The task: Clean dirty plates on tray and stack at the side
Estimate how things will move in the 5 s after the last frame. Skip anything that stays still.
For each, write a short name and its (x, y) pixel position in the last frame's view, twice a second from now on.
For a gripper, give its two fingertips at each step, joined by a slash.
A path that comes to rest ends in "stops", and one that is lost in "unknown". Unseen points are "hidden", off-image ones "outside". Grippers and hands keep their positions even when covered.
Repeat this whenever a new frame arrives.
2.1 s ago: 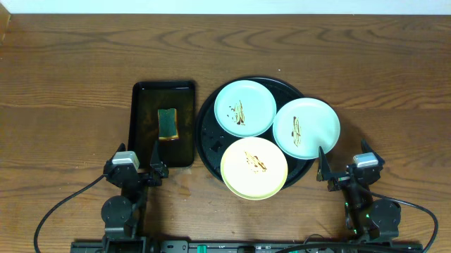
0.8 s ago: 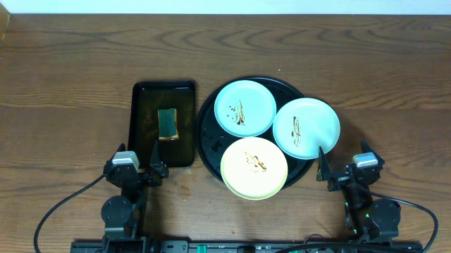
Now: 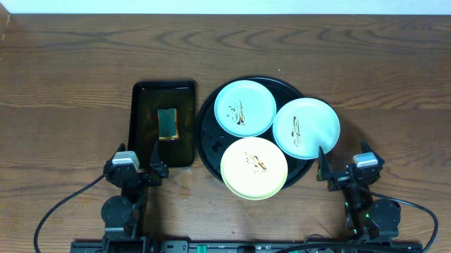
robot's left gripper: (124, 145)/(156, 143) (127, 150)/(158, 147) (123, 144)/(155, 139) (131, 145)/(163, 141) (132, 114)/(161, 110) (150, 118)/(171, 115) (154, 122)/(174, 120) (159, 120)/(179, 119) (161, 125)/(180, 124) (167, 125)/(173, 125) (168, 123)/(169, 123)
robot's right gripper: (320, 147)/(359, 141) (324, 147)/(362, 144) (328, 141)/(365, 143) (325, 122)/(363, 125) (329, 122)/(368, 126) (329, 123)/(368, 126) (329, 123)/(368, 126) (329, 123)/(368, 126) (329, 123)/(368, 126) (329, 123)/(368, 126) (339, 119)/(378, 125)

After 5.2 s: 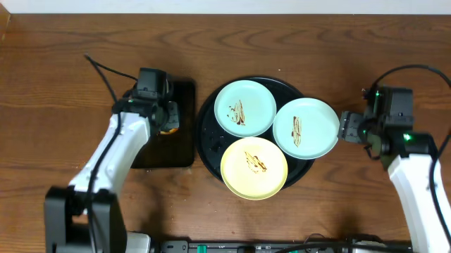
green and orange sponge: (168, 119) (167, 118) (167, 119) (167, 119) (167, 119) (183, 112) (211, 106) (260, 108) (279, 123) (298, 138) (301, 136)
robot's left gripper: (165, 118)/(166, 118) (164, 118)/(165, 118) (164, 119)/(165, 119) (164, 119)/(165, 119) (164, 119)/(165, 119) (169, 118)/(170, 118) (204, 96)/(205, 96) (262, 111)/(263, 111) (288, 108)/(289, 108) (304, 137)/(305, 137) (298, 132)/(299, 132)
robot's right gripper: (342, 122)/(369, 126) (331, 129)/(344, 132) (331, 131)/(342, 133) (333, 135)/(338, 137) (338, 137)/(338, 137) stops

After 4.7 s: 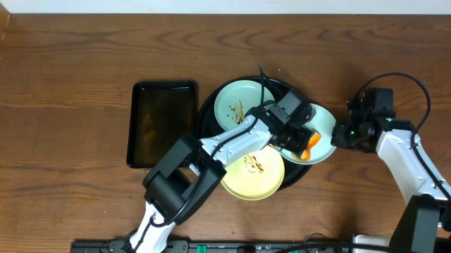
green and orange sponge: (305, 144) (298, 131) (295, 115) (304, 119) (287, 119) (269, 118) (255, 118) (242, 118) stops
light blue plate with sauce streak: (304, 133) (306, 126) (302, 136) (303, 136) (303, 136) (302, 136) (300, 136) (297, 136) (312, 145) (318, 138) (314, 121)
yellow plate: (251, 169) (251, 169) (248, 169) (248, 169) (247, 169) (247, 169) (241, 169) (235, 169) stops
robot's left gripper: (306, 144)/(307, 145) (295, 129)/(297, 129) (294, 115)/(295, 115) (301, 121)/(302, 122) (284, 125)/(285, 125) (263, 115)/(264, 116) (242, 109)/(243, 109) (240, 114)/(241, 115) stops
robot's right gripper: (338, 137)/(338, 137) (336, 138)/(336, 138) (336, 140)/(336, 140) (336, 140)/(336, 140) (336, 140)/(336, 140) (334, 137)/(338, 138) (327, 139)/(331, 141) (330, 138)/(330, 138) (346, 147)/(346, 147) (354, 138)/(354, 138) (343, 111)/(343, 111)

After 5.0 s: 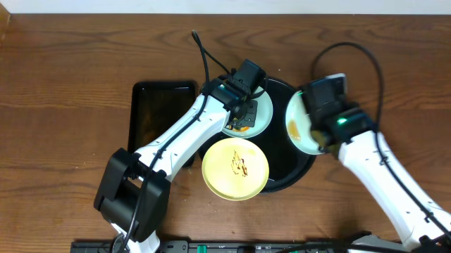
green and orange sponge: (242, 118) (242, 118) (242, 118) (242, 118) (241, 117) (239, 114) (239, 114) (246, 123) (254, 132) (250, 129) (245, 124)
light blue plate with sauce streak: (314, 121) (311, 110) (344, 109) (368, 119) (378, 127) stops
light blue plate with sauce streak and spots: (242, 110) (242, 110) (242, 110) (242, 110) (242, 110) (242, 110) (242, 111) (245, 116) (248, 121) stops
yellow plate: (235, 169) (235, 169) (235, 169) (235, 169) (235, 169) (235, 169) (236, 170) (240, 175) (244, 181) stops
robot's left gripper: (239, 115)/(241, 115) (239, 115)/(241, 115) (239, 115)/(241, 115) (239, 115)/(241, 115) (239, 115)/(240, 115) (238, 100)/(239, 100) (238, 106)/(239, 106) (241, 113)/(242, 113) (255, 132)/(256, 133) (227, 117)/(228, 117) (249, 129)/(250, 129)
robot's right gripper: (343, 111)/(343, 111) (336, 104)/(336, 104) (372, 108)/(372, 108) (416, 128)/(416, 128) (383, 117)/(393, 123) (292, 103)/(303, 104) (268, 120)/(273, 121) (278, 124)/(278, 124) stops

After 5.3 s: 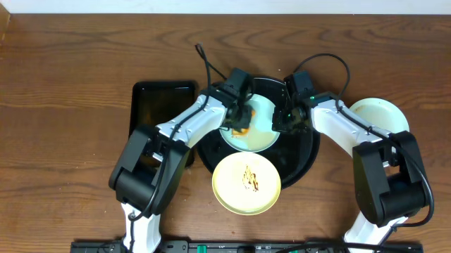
green and orange sponge: (242, 122) (229, 116) (214, 113) (207, 115) stops
light blue plate with sauce streak and spots: (249, 123) (249, 123) (251, 123) (254, 124) (289, 112) (316, 111) (307, 118) (298, 122) (297, 122) (297, 116) (300, 107)
yellow plate: (247, 183) (248, 184) (249, 184) (249, 184) (250, 178) (251, 174) stops
robot's left gripper: (238, 119)/(239, 120) (223, 114)/(224, 115) (204, 105)/(205, 105) (200, 113)/(202, 113) stops
robot's right gripper: (280, 126)/(280, 126) (280, 126)/(280, 126) (280, 126)/(280, 126) (283, 125)/(283, 125) (317, 96)/(317, 96) (310, 86)/(310, 86) (326, 97)/(331, 97) (338, 114)/(348, 116) (325, 122)/(333, 124) (325, 123)/(325, 123) (342, 100)/(342, 100)

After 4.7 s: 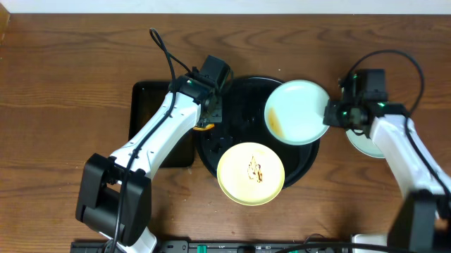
green and orange sponge: (206, 117) (206, 117) (206, 117) (206, 117) (206, 117) (206, 117) (206, 117) (206, 117) (207, 117) (227, 126) (246, 135)
light blue plate with sauce streak and spots: (297, 112) (301, 103) (294, 95) (305, 89) (336, 98) (376, 113) (378, 129) stops
yellow plate: (251, 174) (251, 174) (251, 174) (251, 174) (251, 174) (251, 174) (251, 174) (251, 174) (251, 174) (252, 164) (252, 154)
robot's left gripper: (200, 113)/(205, 113) (201, 113)/(205, 113) (201, 113)/(205, 113) (201, 113)/(205, 113) (201, 113)/(205, 113) (201, 113)/(205, 113) (200, 113)/(205, 113) (201, 114)/(205, 114) (202, 114)/(206, 115) (210, 117)/(213, 117) (244, 125)/(247, 126)
robot's right gripper: (331, 112)/(331, 112) (333, 97)/(333, 97) (319, 90)/(319, 90) (329, 86)/(329, 86) (369, 96)/(369, 96) (414, 123)/(414, 123) (370, 114)/(386, 123) (293, 155)/(308, 158) (276, 173)/(280, 174) (281, 145)/(281, 145) (284, 145)/(284, 145)

